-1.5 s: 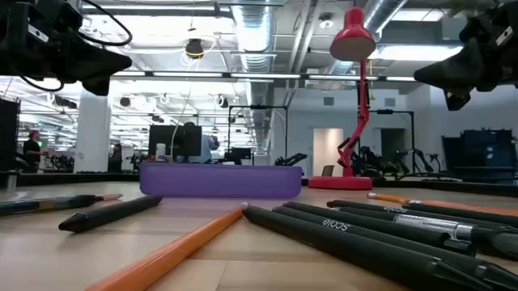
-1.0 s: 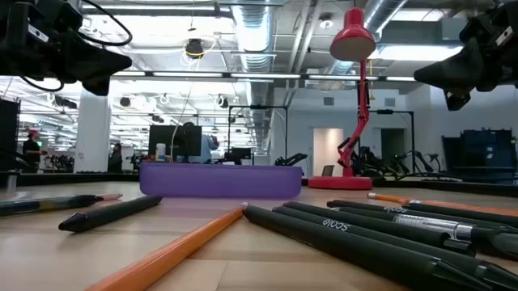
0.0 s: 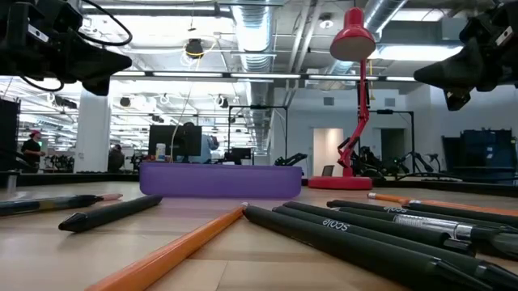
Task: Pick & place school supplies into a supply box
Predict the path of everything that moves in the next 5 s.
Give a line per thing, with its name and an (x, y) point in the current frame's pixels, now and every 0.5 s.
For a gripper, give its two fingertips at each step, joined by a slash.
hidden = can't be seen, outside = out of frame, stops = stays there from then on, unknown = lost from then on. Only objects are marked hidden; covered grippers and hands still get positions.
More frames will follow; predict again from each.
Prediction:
robot's left gripper: (129, 63)/(129, 63) (129, 63)/(129, 63) (129, 63)/(129, 63) (136, 43)/(136, 43) (135, 38)/(135, 38) (136, 64)/(136, 64) (128, 14)/(128, 14) (127, 16)/(124, 8) (135, 32)/outside (140, 21)/outside (82, 42)/(68, 15)
robot's right gripper: (414, 77)/(414, 77) (414, 77)/(414, 77) (414, 77)/(414, 77) (414, 74)/(414, 74) (415, 18)/(415, 18) (405, 34)/(405, 34) (401, 24)/(401, 24) (398, 11)/(397, 13) outside/(376, 22) outside outside

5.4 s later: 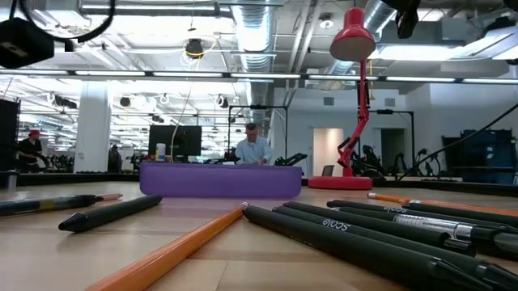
orange pencil: hidden hidden hidden hidden hidden hidden hidden (77, 151) (166, 91) (214, 115) (212, 147)
natural wood pencil: (57, 203) (57, 203) (57, 203) (57, 203) (57, 203) (61, 204) (73, 203) (80, 203) stops
clear and black gel pen: (45, 205) (45, 205) (45, 205) (45, 205) (54, 205) (92, 205) (103, 205) (110, 205) stops
black pen: (111, 213) (111, 213) (111, 213) (111, 213) (111, 213) (118, 213) (153, 211) (174, 209) stops
robot's left gripper: outside outside outside outside outside outside outside outside (152, 96)/(152, 96) (203, 122)/(203, 122) (204, 155)/(204, 153)
robot's right gripper: outside outside outside outside outside outside/(353, 5) outside/(352, 10) outside/(352, 9) outside/(351, 12) stops

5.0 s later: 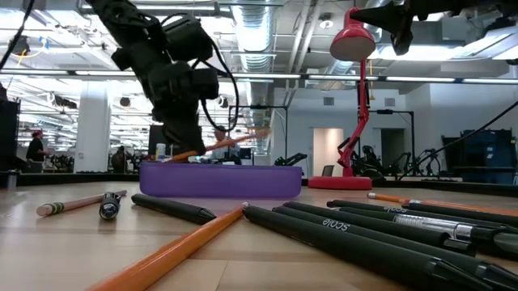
orange pencil: (422, 203) (422, 203) (422, 203) (422, 203) (425, 203) (427, 202) (420, 199) (384, 163) (308, 80) (248, 103) (245, 128)
robot's left gripper: (204, 155)/(204, 153) (221, 133)/(220, 125) (211, 85)/(208, 77) (154, 46)/(151, 39) (141, 28)/(139, 21) (137, 24)/(134, 17) (139, 22)/(137, 15) (137, 22)/(135, 14) (142, 16)/(141, 7) (141, 0)/outside outside
robot's right gripper: outside/(348, 15) (352, 17)/(352, 33) (386, 123)/(394, 134) (394, 181)/(405, 185) (400, 200)/(414, 201) (414, 216)/(421, 216) (405, 212)/(405, 212) (335, 149)/(335, 149) (285, 74)/(285, 74) (228, 98)/(228, 98) (223, 133)/(223, 133)

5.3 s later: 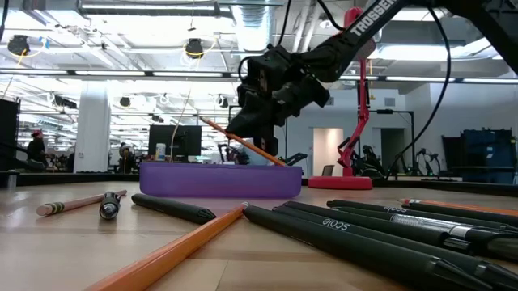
orange pencil with yellow eraser cap: (468, 208) (468, 208) (468, 208) (468, 208) (468, 208) (468, 208) (468, 207) (470, 207) (472, 206) (469, 206) (451, 206)
robot's left gripper: outside outside (120, 7)/outside (121, 19)/(117, 14) (121, 41)/(117, 39) (124, 37)/(121, 34) (125, 36)/(122, 33) (127, 35)/(124, 32) (128, 34)/(126, 32) (127, 35)/(124, 32) (125, 37)/(122, 34)
robot's right gripper: (227, 132)/(227, 136) (224, 117)/(225, 125) (277, 82)/(280, 89) (392, 112)/(399, 116) (501, 149)/(515, 154) outside outside outside outside outside (500, 234)/(500, 234)

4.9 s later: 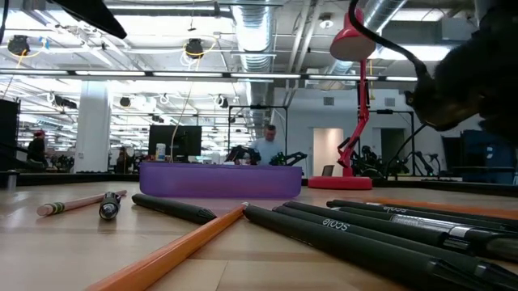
orange pencil with yellow eraser cap: (453, 208) (362, 136) (271, 65) (248, 65) (249, 91) (247, 110) (244, 129) (245, 136) stops
robot's left gripper: (125, 36)/(123, 33) (123, 37)/(121, 34) (120, 39)/(116, 35) (115, 36)/(112, 31) (114, 26)/(111, 20) (118, 23)/(117, 16) (122, 21)/(121, 14) (124, 19)/(124, 12) stops
robot's right gripper: outside (362, 139)/(362, 139) (263, 50)/(263, 50) (249, 72)/(249, 72) (259, 113)/(259, 113) (247, 137)/(247, 137) (258, 148)/(258, 148) (265, 153)/(265, 153) (267, 151)/(267, 151) (266, 152)/(266, 152) (267, 157)/(267, 157)

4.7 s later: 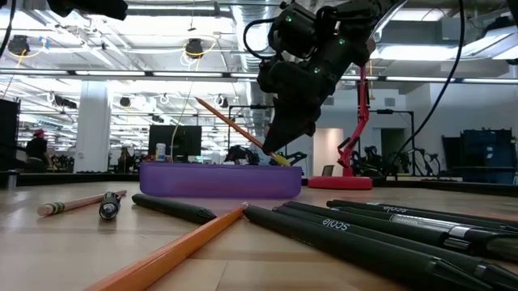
orange pencil with yellow eraser cap: (243, 132) (242, 133) (242, 133) (241, 158) hidden hidden hidden hidden hidden hidden hidden
robot's left gripper: (126, 17)/(127, 11) (126, 17)/(127, 11) (126, 17)/(127, 11) (126, 17)/(127, 11) (124, 19)/(124, 13) (98, 73)/(85, 73) (67, 142)/(35, 142) (89, 183)/(55, 189) (87, 200)/(55, 204) (87, 210)/(57, 212) (77, 212)/(48, 213)
robot's right gripper: (266, 153)/(266, 153) (266, 156)/(266, 156) (266, 156)/(266, 156) (265, 155)/(267, 157) (264, 152)/(266, 154) (254, 65)/(255, 70) (299, 6)/(298, 14) outside outside outside outside

